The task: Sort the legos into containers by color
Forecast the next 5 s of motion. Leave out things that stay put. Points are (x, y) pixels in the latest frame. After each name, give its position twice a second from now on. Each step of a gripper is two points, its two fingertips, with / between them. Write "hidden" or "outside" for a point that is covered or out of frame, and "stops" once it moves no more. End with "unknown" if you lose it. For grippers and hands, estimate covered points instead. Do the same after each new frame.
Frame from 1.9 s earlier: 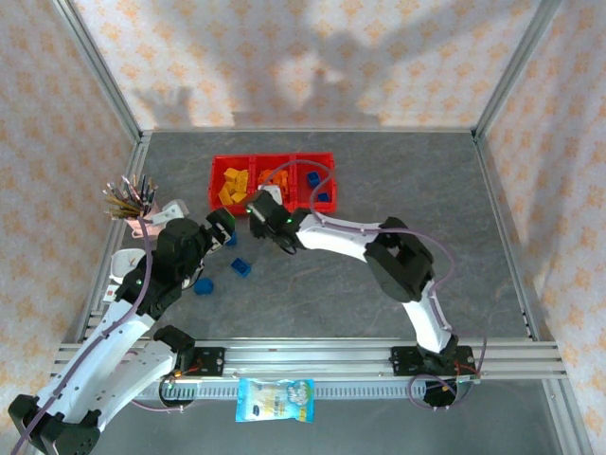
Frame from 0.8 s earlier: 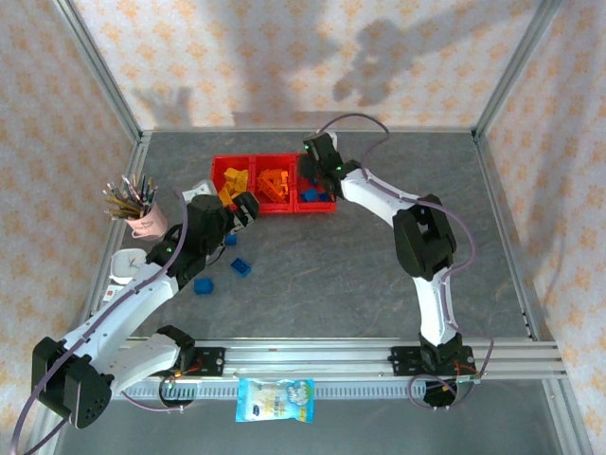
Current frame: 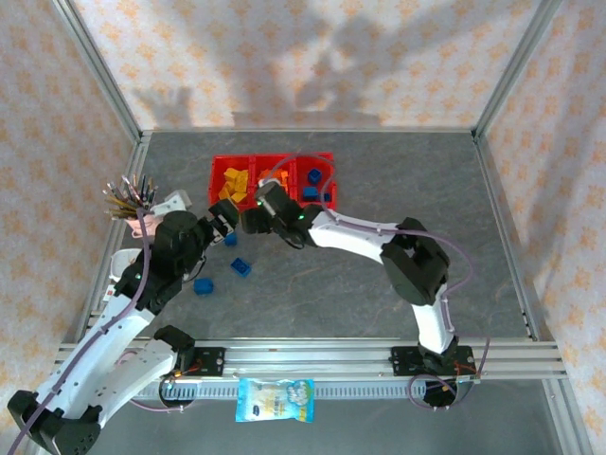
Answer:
small blue lego brick: (230, 239) hidden hidden hidden hidden hidden (310, 181) hidden (312, 180) stops
robot's left gripper: (200, 222)/(228, 204) (187, 231)/(213, 211) (185, 232)/(212, 212) (187, 233)/(215, 213) (202, 225)/(230, 207) (219, 216)/(248, 201) (222, 212)/(250, 197) (208, 215)/(237, 200) (189, 230)/(218, 211) (185, 236)/(213, 217) (184, 237)/(212, 217)
robot's right gripper: (248, 218)/(272, 214) (219, 238)/(243, 231) (222, 238)/(239, 233) (232, 234)/(240, 231) (276, 198)/(284, 198) (307, 164)/(316, 164) (301, 167)/(318, 167) (275, 210)/(297, 205) (239, 265)/(261, 252) (231, 270)/(249, 257) (238, 264)/(246, 259)

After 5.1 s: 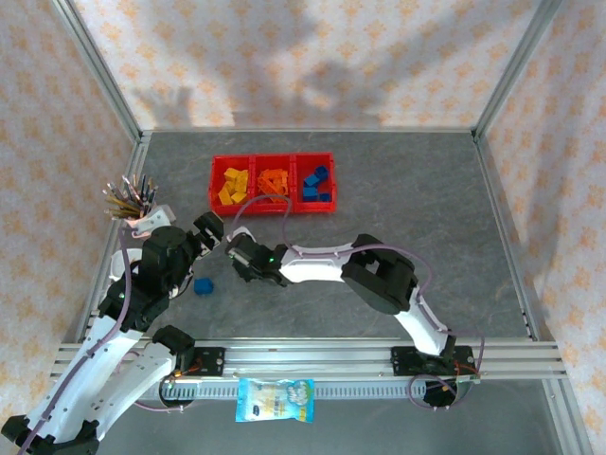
blue rounded lego brick: (204, 286) (204, 286) (204, 286) (204, 286) (204, 286) (204, 286) (204, 286) (203, 284) (206, 279) (230, 259) (278, 202)
robot's left gripper: (184, 237)/(212, 217) (199, 228)/(228, 211) (215, 218)/(245, 203) (218, 212)/(247, 197) (208, 215)/(237, 199) (190, 229)/(220, 211) (177, 237)/(206, 217) (171, 240)/(200, 218) (170, 240)/(200, 218) (174, 235)/(204, 214) (202, 215)/(232, 198)
robot's right gripper: (242, 263)/(249, 258) (279, 211)/(288, 209) (304, 172)/(313, 172) (300, 172)/(318, 171) (279, 202)/(301, 197) (239, 262)/(259, 247) (211, 287)/(228, 266) (197, 291)/(212, 270) (200, 284)/(207, 273) (225, 266)/(231, 260) (286, 195)/(296, 193)

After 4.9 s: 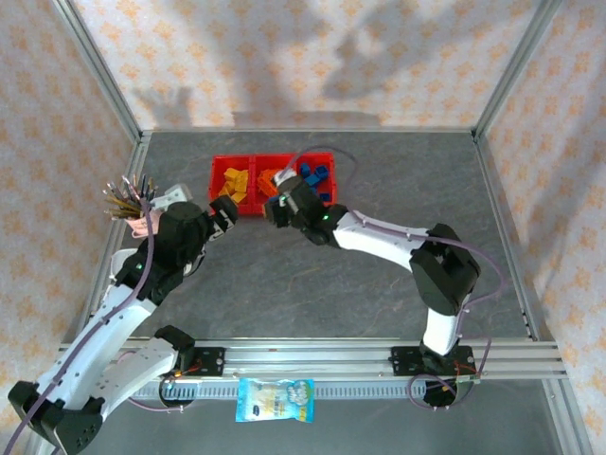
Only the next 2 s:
blue rounded lego brick: (275, 204) (289, 194) (304, 185) stops
robot's left gripper: (195, 219)/(225, 201) (215, 205)/(244, 189) (215, 206)/(244, 190) (172, 217)/(204, 198) (156, 232)/(189, 218)
robot's right gripper: (269, 207)/(279, 204) (300, 172)/(310, 172) (298, 165)/(320, 163) (377, 162)/(411, 172) (424, 205)/(455, 220)

